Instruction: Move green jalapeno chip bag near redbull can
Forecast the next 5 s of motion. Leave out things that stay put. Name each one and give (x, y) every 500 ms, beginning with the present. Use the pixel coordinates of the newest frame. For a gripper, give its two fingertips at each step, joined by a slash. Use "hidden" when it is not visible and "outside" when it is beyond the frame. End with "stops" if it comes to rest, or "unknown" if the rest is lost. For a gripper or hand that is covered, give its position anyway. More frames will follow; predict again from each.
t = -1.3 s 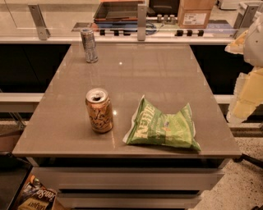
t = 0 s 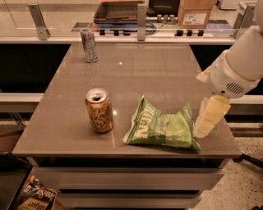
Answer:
green jalapeno chip bag: (162, 126) (162, 126) (162, 126) (162, 126) (162, 126) (162, 126) (163, 127) (163, 127) (164, 127) (171, 114) (177, 91)
robot gripper with yellow fingers: (198, 135)/(197, 77) (186, 146)/(186, 90) (178, 157)/(179, 97) (171, 162)/(173, 103) (166, 155)/(168, 109) (160, 148)/(163, 115) (159, 139)/(162, 121) (158, 137)/(161, 123) (158, 136)/(161, 123) (165, 118)/(167, 107) (170, 92)/(172, 82)

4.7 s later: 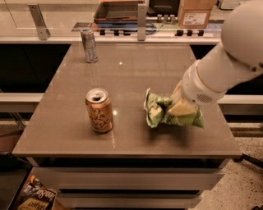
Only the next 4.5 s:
green jalapeno chip bag: (173, 110) (176, 82) (175, 55) (160, 52) (145, 48) (132, 47) (124, 50) (123, 51) (122, 52) (120, 61)
robot gripper with yellow fingers: (167, 112)/(169, 101) (169, 83)/(171, 74) (168, 56)/(170, 47) (155, 53)/(156, 44) (141, 50)/(142, 42) (129, 48)/(130, 41) (120, 50)/(122, 44) (120, 52)/(121, 45) (119, 53)/(120, 46) (116, 59)/(120, 44)

